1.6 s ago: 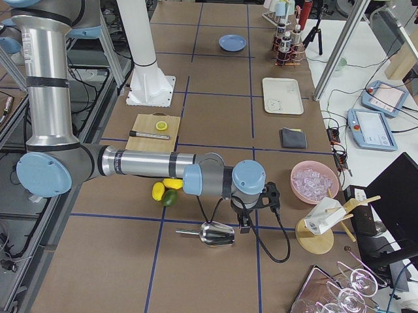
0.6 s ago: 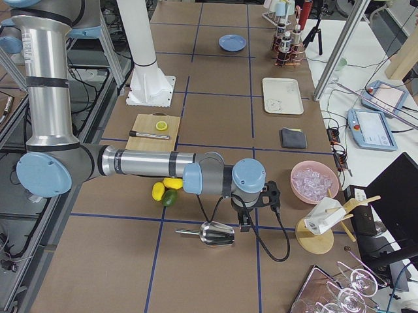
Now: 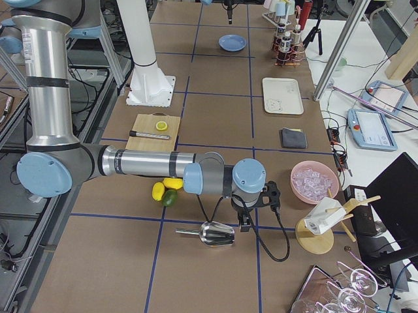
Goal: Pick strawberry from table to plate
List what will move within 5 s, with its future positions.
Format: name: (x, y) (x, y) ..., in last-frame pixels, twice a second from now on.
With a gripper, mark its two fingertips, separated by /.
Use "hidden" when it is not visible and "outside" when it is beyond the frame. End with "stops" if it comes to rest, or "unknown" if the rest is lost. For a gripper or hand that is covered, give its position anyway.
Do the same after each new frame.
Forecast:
blue plate: (233, 43) (233, 43) (233, 43) (233, 43) (233, 43) (236, 40) (240, 37) (244, 34) (238, 52) (231, 70) (225, 88)
robot's left gripper: (229, 21)/(229, 25) (228, 29)/(227, 34) (230, 33)/(230, 38) (231, 36)/(231, 40) (231, 37)/(231, 40) (231, 38)/(231, 39) (231, 31)/(231, 31) (241, 28)/(241, 28) (236, 51)/(236, 51) (223, 74)/(224, 74) (220, 80)/(220, 80)
robot's right gripper: (239, 201)/(242, 225) (239, 201)/(242, 225) (239, 201)/(242, 225) (239, 201)/(242, 225) (239, 201)/(242, 225) (239, 200)/(242, 225) (241, 198)/(244, 222) (247, 189)/(251, 213) (247, 187)/(252, 211) (247, 185)/(252, 207) (248, 173)/(251, 195)

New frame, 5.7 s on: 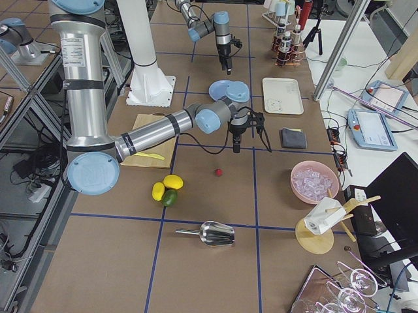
red strawberry: (218, 172) (218, 172) (218, 172) (218, 172) (219, 169) (222, 156) (226, 142) (231, 119) (230, 105) (225, 97) (223, 90)
robot's left gripper: (224, 72)/(228, 76) (231, 60)/(236, 65) (232, 57)/(236, 62) (234, 54)/(238, 59) (235, 52)/(239, 58) (237, 51)/(241, 56) (242, 38)/(245, 45) (248, 23)/(248, 31) (251, 9)/(249, 17) (253, 2)/(250, 10) (253, 2)/(251, 10)
robot's right gripper: (237, 136)/(236, 152) (225, 150)/(224, 166) (222, 160)/(222, 176) (221, 163)/(221, 177) (219, 167)/(219, 177) (220, 167)/(220, 173) (226, 142)/(226, 148) (234, 114)/(234, 119) (228, 96)/(228, 101) (224, 89)/(224, 93) (224, 89)/(224, 92)

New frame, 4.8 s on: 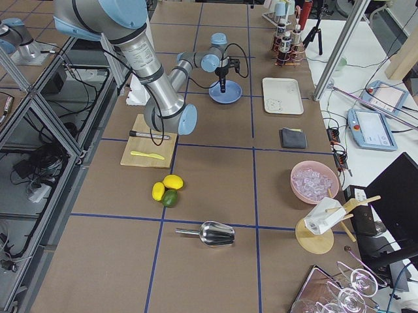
robot's left gripper: (253, 2)/(251, 10) (253, 2)/(251, 10) (253, 2)/(251, 10) outside/(252, 7) outside/(253, 4) outside outside outside outside outside outside
robot's right gripper: (223, 89)/(223, 93) (225, 89)/(225, 92) (225, 86)/(226, 93) (231, 77)/(231, 86) (238, 85)/(240, 95) (239, 113)/(244, 127) (233, 153)/(238, 173) (235, 187)/(239, 210) (236, 198)/(240, 222) (239, 198)/(243, 222) (241, 198)/(244, 222)

